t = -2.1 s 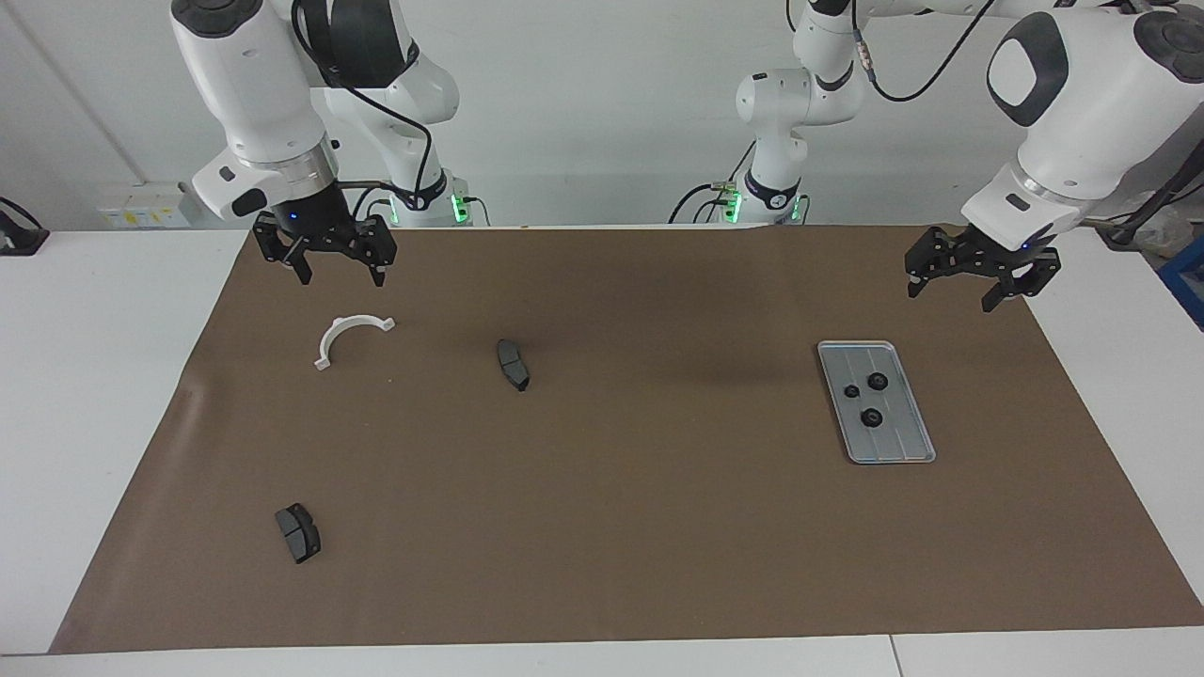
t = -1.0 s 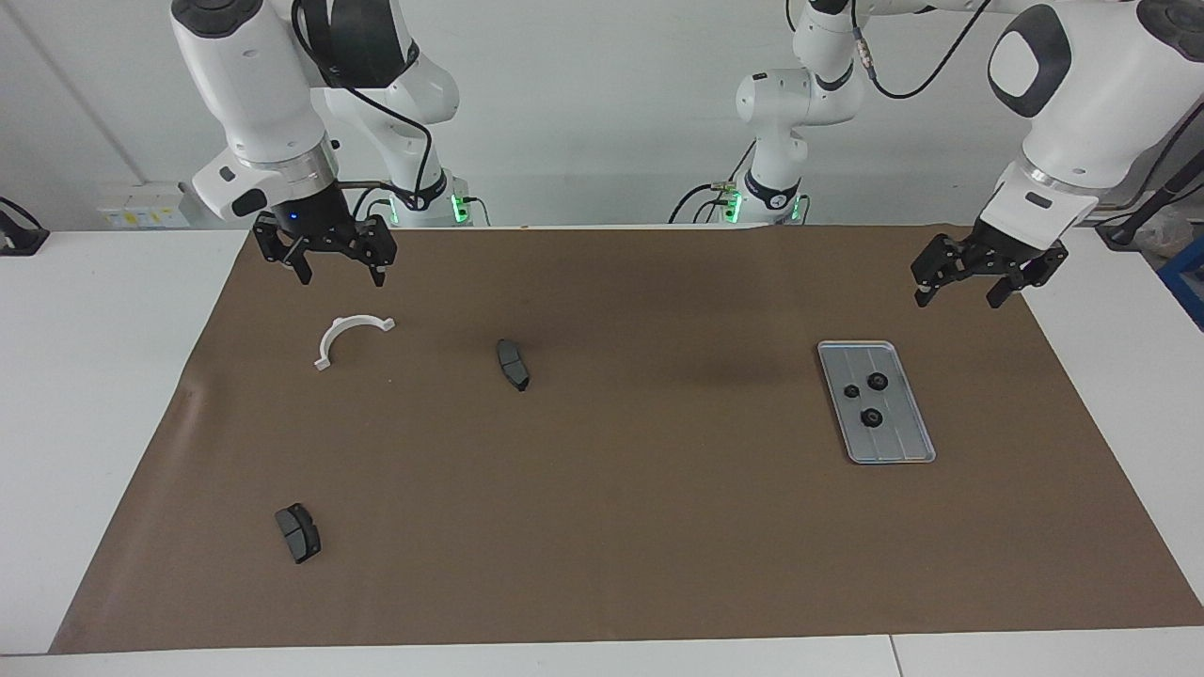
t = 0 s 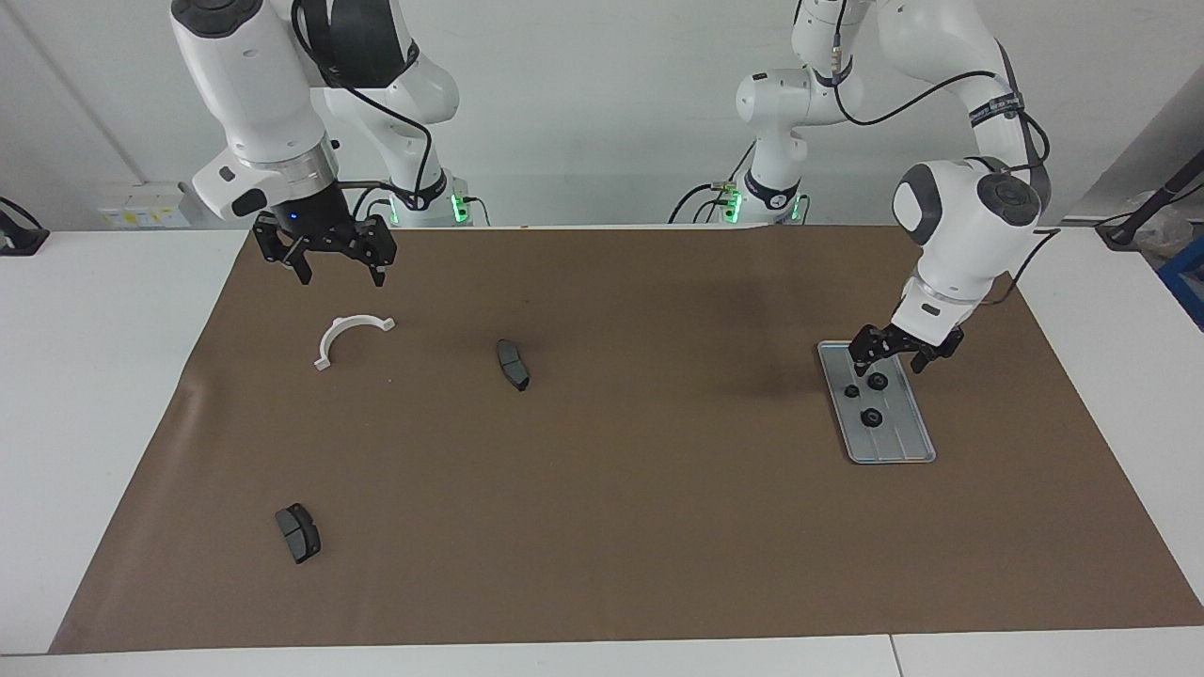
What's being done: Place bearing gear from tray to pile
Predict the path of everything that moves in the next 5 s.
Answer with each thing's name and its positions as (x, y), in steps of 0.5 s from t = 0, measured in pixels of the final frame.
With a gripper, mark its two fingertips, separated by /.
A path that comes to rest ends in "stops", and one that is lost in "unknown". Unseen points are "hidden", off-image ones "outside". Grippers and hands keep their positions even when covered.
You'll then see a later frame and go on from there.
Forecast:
small black bearing gear: (852, 391) (852, 391) (852, 391) (852, 391) (852, 391) (852, 392) (851, 395) (740, 395) (634, 389) (606, 383) (606, 382)
robot's left gripper: (862, 373)/(915, 370) (850, 379)/(900, 375) (846, 387)/(890, 382) (845, 394)/(873, 391) (844, 400)/(868, 397) (849, 400)/(861, 399) (855, 402)/(867, 401) (714, 395)/(728, 393) (604, 390)/(617, 387) (598, 384)/(635, 378) (744, 395)/(784, 390)
robot's right gripper: (309, 279)/(377, 281) (309, 279)/(377, 281) (309, 279)/(377, 281) (309, 279)/(377, 281) (309, 279)/(377, 281) (309, 279)/(377, 281) (309, 279)/(377, 281) (301, 279)/(368, 282) (299, 279)/(367, 282) (305, 281)/(372, 283) (366, 306)/(430, 304)

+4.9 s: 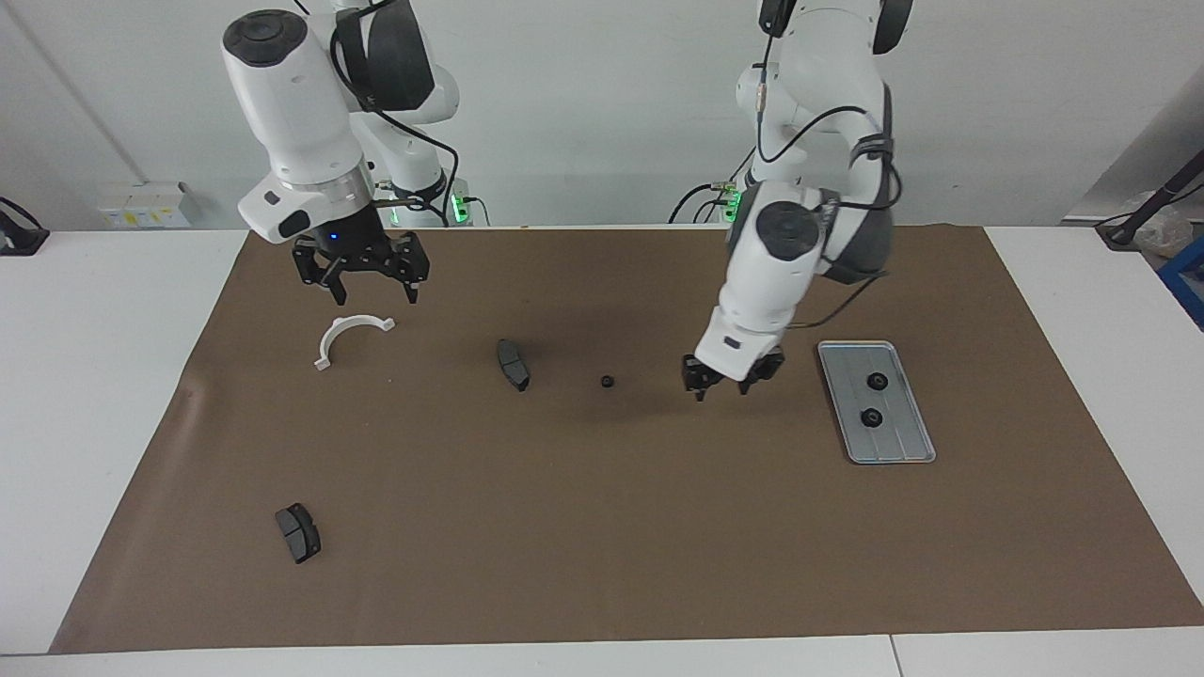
small black bearing gear: (606, 382) (606, 382) (606, 382) (606, 382) (606, 382) (597, 391) (552, 415) (460, 452) (423, 481) stops
black bearing gear: (871, 418) (871, 418) (871, 418) (871, 418) (871, 418) (870, 419) (869, 419) (738, 411) (619, 380) stops
robot's left gripper: (704, 397)/(744, 391) (867, 406)/(904, 407) (849, 420)/(882, 420) (861, 422)/(893, 421) (859, 425)/(888, 424) (864, 426)/(882, 425) (842, 428)/(861, 426) (664, 400)/(682, 397) (608, 384)/(627, 382) (634, 394)/(671, 387) (837, 385)/(875, 382)
robot's right gripper: (346, 300)/(412, 299) (476, 333)/(534, 330) (556, 362)/(608, 360) (581, 381)/(627, 380) (597, 388)/(614, 387) (590, 395)/(603, 396) (504, 435)/(518, 436) (438, 464)/(451, 466) (408, 477)/(433, 481) (397, 464)/(451, 470) (471, 406)/(528, 409)

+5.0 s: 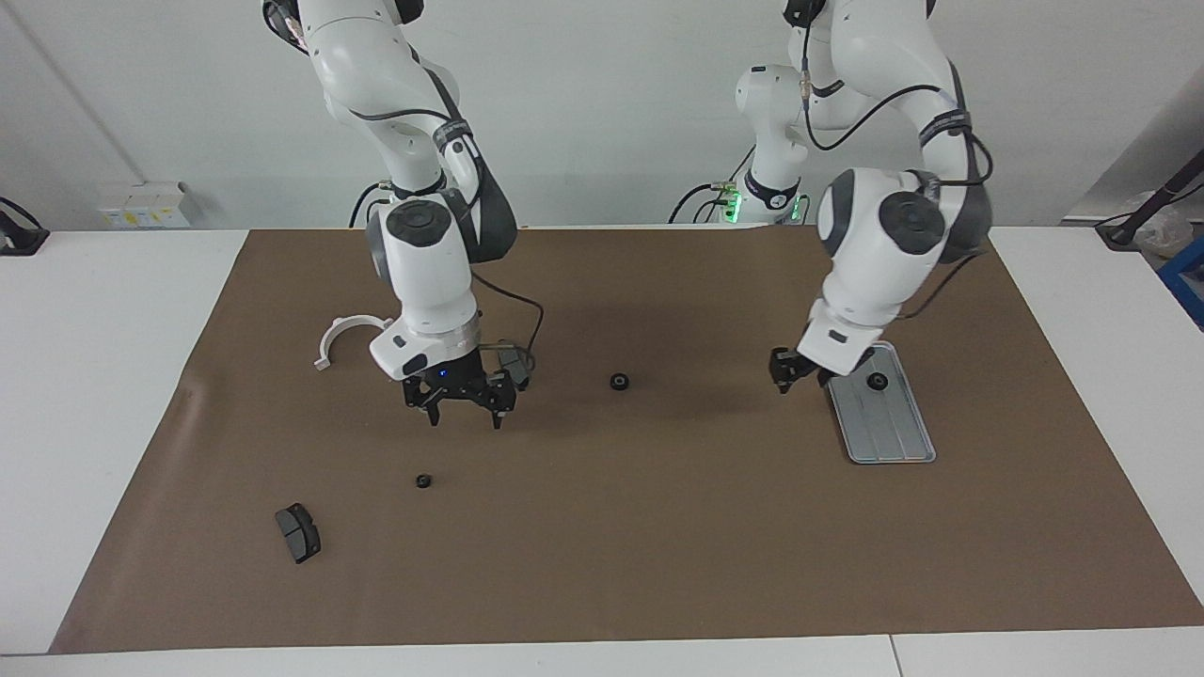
black bearing gear: (619, 382) (619, 382) (619, 382) (619, 382) (620, 382) (622, 384) (590, 405) (551, 409) (436, 406) (444, 405) (446, 404)
black bearing gear: (877, 380) (877, 380) (877, 380) (877, 380) (875, 381) (875, 382) (825, 397) (770, 395) (621, 376) stops
robot's left gripper: (833, 385)/(871, 382) (897, 386)/(932, 383) (872, 386)/(904, 384) (866, 384)/(896, 381) (870, 385)/(887, 383) (871, 389)/(888, 387) (763, 400)/(781, 396) (626, 380)/(644, 377) (613, 380)/(643, 377) (732, 382)/(778, 377) (873, 340)/(921, 341)
robot's right gripper: (468, 408)/(525, 410) (550, 375)/(604, 373) (597, 368)/(647, 365) (603, 379)/(648, 376) (609, 383)/(634, 382) (613, 388)/(631, 388) (542, 414)/(561, 415) (440, 410)/(460, 411) (430, 404)/(450, 404) (433, 396)/(475, 395) (497, 380)/(549, 376)

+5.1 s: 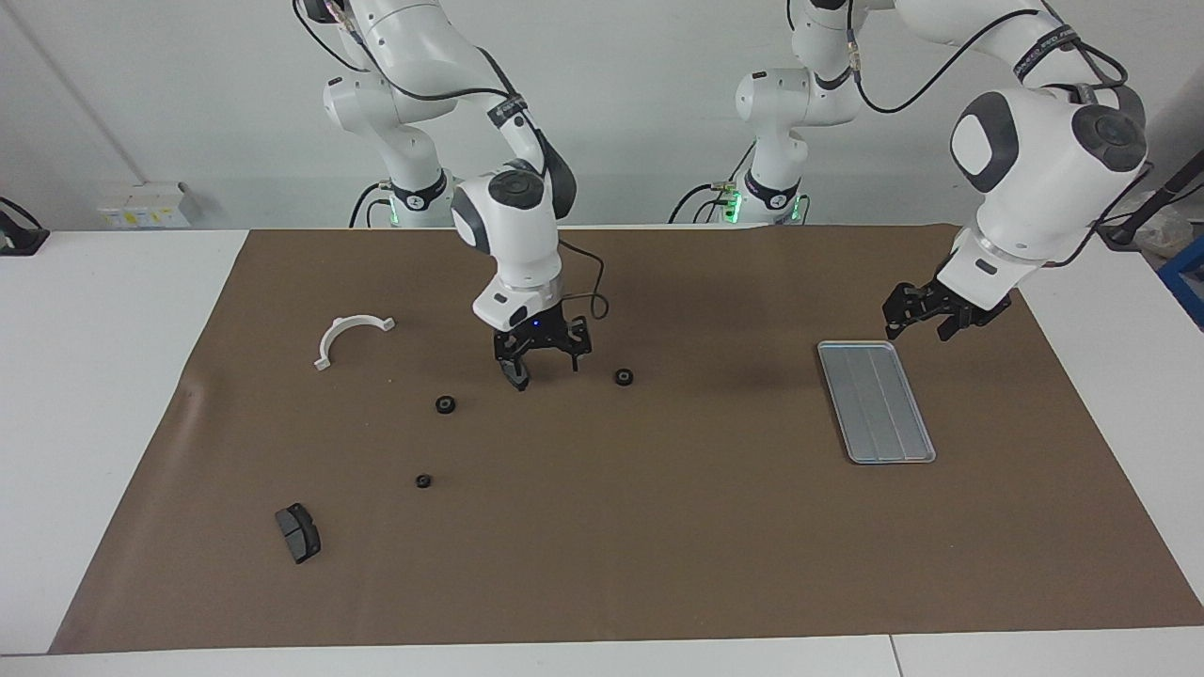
black bearing gear: (623, 376) (623, 376) (623, 376) (623, 377) (623, 378) (619, 379) (586, 392) (486, 415) (406, 424) (381, 415) (365, 410)
robot's left gripper: (890, 336)/(938, 336) (907, 291)/(959, 293) (891, 295)/(953, 298) (895, 298)/(958, 302) (903, 306)/(968, 310) stops
robot's right gripper: (516, 374)/(568, 371) (588, 367)/(637, 361) (598, 380)/(645, 374) (607, 386)/(638, 382) (611, 387)/(633, 384) (612, 386)/(630, 384) (578, 399)/(597, 398) (469, 428)/(490, 429) (392, 429)/(413, 429) (354, 417)/(375, 417) (328, 408)/(384, 408)

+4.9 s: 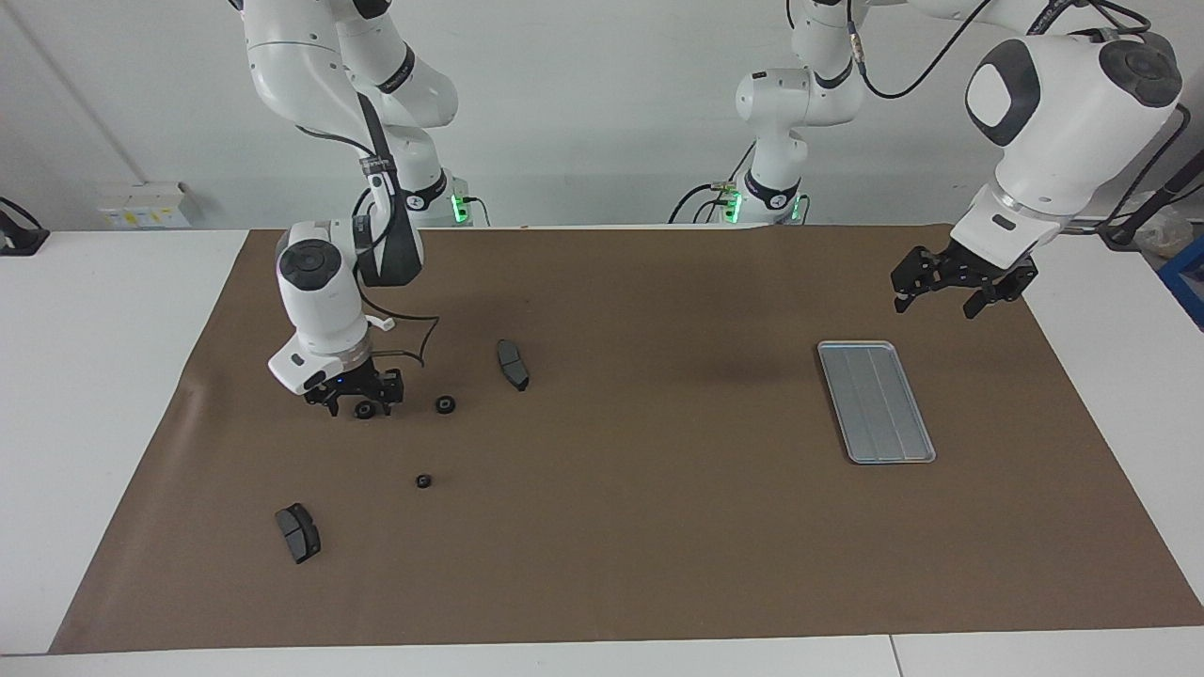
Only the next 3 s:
robot's right gripper: (335, 411)/(384, 411) (308, 376)/(369, 380) (286, 313)/(356, 317) (265, 285)/(337, 291) (252, 261)/(323, 270) (272, 249)/(342, 256) (270, 250)/(339, 258)

